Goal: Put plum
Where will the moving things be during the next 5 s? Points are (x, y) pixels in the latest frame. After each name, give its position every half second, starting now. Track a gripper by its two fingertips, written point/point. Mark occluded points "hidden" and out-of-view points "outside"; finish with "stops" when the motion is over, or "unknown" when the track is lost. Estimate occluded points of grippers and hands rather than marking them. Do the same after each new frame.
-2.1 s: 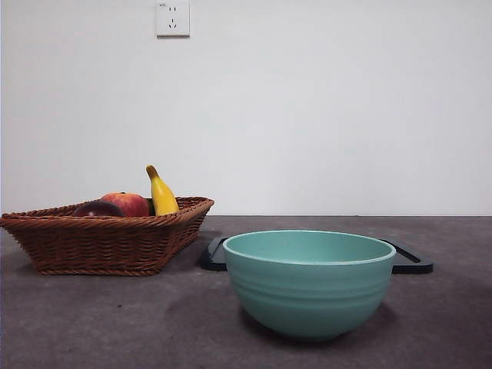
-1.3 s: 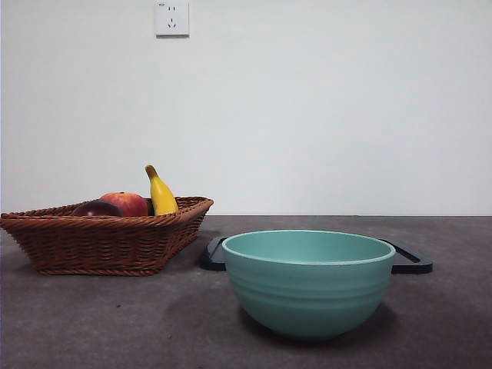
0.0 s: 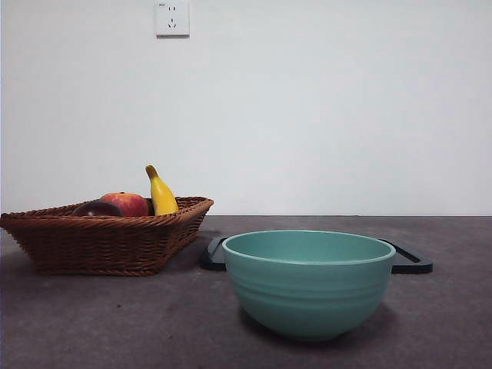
dark purple plum: (98, 223) (98, 223) (98, 223) (98, 223) (98, 223) (98, 223) (105, 199) (117, 160) (212, 69) (304, 192) (312, 251)
left gripper: outside outside outside (15, 72)/(71, 34) (66, 155)/(118, 142) (81, 211)/(130, 208) (86, 204)/(131, 202) (97, 162)/(134, 159) (192, 83)/(236, 58) (279, 197)/(329, 190) (290, 251)/(342, 264)

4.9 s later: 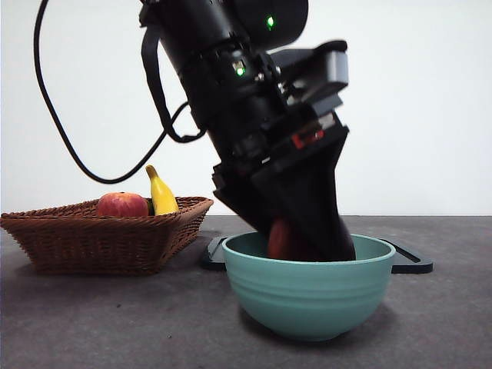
dark purple plum: (311, 249) (313, 256) (311, 270) (311, 271) (311, 271) (311, 271) (311, 271) (312, 270) (314, 269) (298, 226) (311, 169)
teal ribbed bowl: (309, 284) (309, 284) (309, 285) (309, 285) (309, 285) (309, 285) (309, 285) (309, 285) (311, 284) (293, 238) (308, 179)
left gripper: (290, 250)/(342, 262) (291, 255)/(340, 272) (284, 246)/(347, 266) (239, 81)/(283, 54) (120, 52)/(156, 6) (89, 119)/(123, 45) (86, 127)/(119, 53) stops
right gripper: outside outside outside outside outside outside (413, 94)/(462, 142) (346, 213)/(395, 229) (351, 266)/(366, 268) (335, 217)/(348, 219) (341, 166)/(352, 170)

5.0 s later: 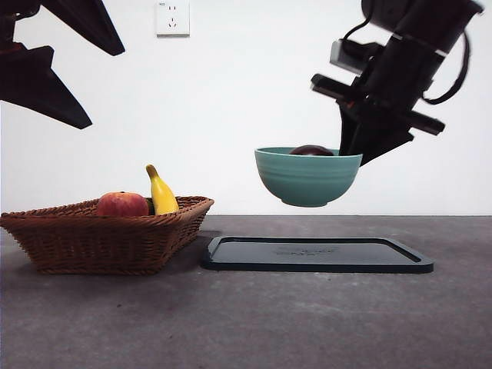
dark purple plum: (311, 167) (306, 217) (305, 224) stops
teal ribbed bowl: (308, 177) (302, 225) (303, 233) stops
left gripper: (88, 126)/(121, 52) (88, 126)/(121, 52) (88, 126)/(121, 52) (88, 126)/(121, 52) (89, 126)/(122, 52) (89, 126)/(122, 52) (104, 112)/(139, 42) (179, 65)/(223, 17) (254, 112)/(300, 84) (282, 183)/(328, 170) (288, 216)/(333, 211)
right gripper: (341, 165)/(352, 168) (334, 214)/(343, 217) (328, 221)/(346, 227) (345, 112)/(366, 121) (412, 35)/(435, 52) (472, 38)/(489, 61) (469, 38)/(487, 62) (469, 37)/(488, 61) (473, 39)/(489, 63) (484, 45)/(490, 69) (488, 46)/(490, 70)

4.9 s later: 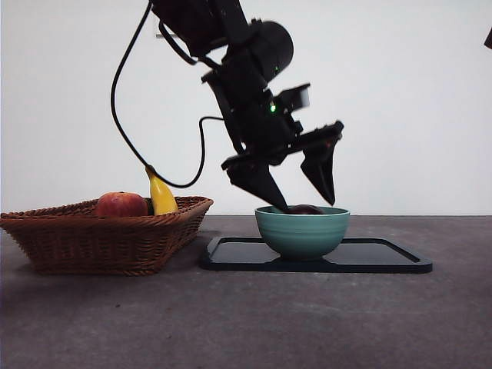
dark purple plum: (305, 224) (305, 224) (304, 224) (290, 166) (227, 48) (135, 56) (102, 168) (108, 209) (106, 222) stops
left gripper: (288, 213)/(333, 205) (287, 222)/(332, 224) (287, 225)/(328, 225) (273, 169)/(312, 164) (209, 51)/(251, 38) (118, 57)/(161, 48) (87, 166)/(129, 165) (94, 207)/(134, 209) (92, 220)/(133, 223) (89, 216)/(136, 215) (78, 128)/(128, 115)
right gripper: (488, 46)/(490, 70) (489, 46)/(490, 70) (487, 46)/(490, 70) (485, 46)/(490, 70) (484, 45)/(490, 69) (483, 45)/(490, 69) (482, 45)/(490, 68) (482, 45)/(490, 68) (482, 45)/(490, 68) (481, 45)/(490, 68) (474, 40)/(490, 63)

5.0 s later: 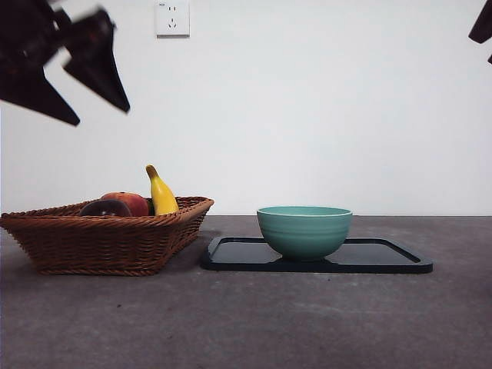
teal ribbed bowl: (304, 233) (304, 233) (304, 233) (304, 233) (304, 233) (304, 233) (304, 232) (305, 171) (325, 79) (324, 183) (321, 270)
left gripper: (78, 124)/(128, 111) (74, 68)/(106, 0) (66, 73)/(99, 2) stops
right gripper: (474, 40)/(490, 63) (468, 37)/(487, 60) (460, 36)/(482, 59) (416, 52)/(450, 73) (360, 141)/(390, 152) (334, 204)/(362, 211) (336, 219)/(351, 223) (339, 159)/(347, 162) (367, 66)/(379, 71) (366, 155)/(380, 160) (362, 243)/(376, 245)

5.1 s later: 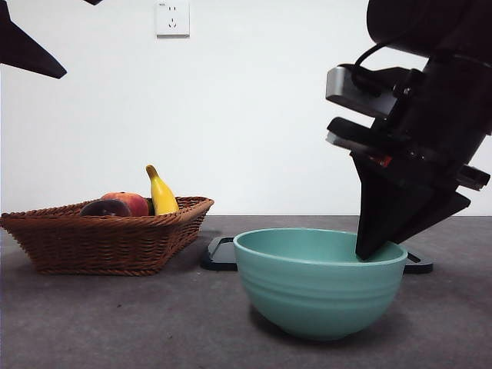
left gripper: (63, 75)/(96, 3) (62, 76)/(96, 3) (62, 76)/(96, 3) (62, 76)/(96, 3) (62, 76)/(96, 3) (74, 52)/(85, 30) (77, 46)/(82, 38) (77, 46)/(82, 38) (65, 27)/(71, 19) outside outside
right gripper: (361, 257)/(375, 259) (349, 234)/(382, 239) (369, 63)/(401, 84) (447, 38)/(490, 65) (447, 38)/(490, 65) (435, 17)/(450, 30) (431, 12)/(439, 21) stops

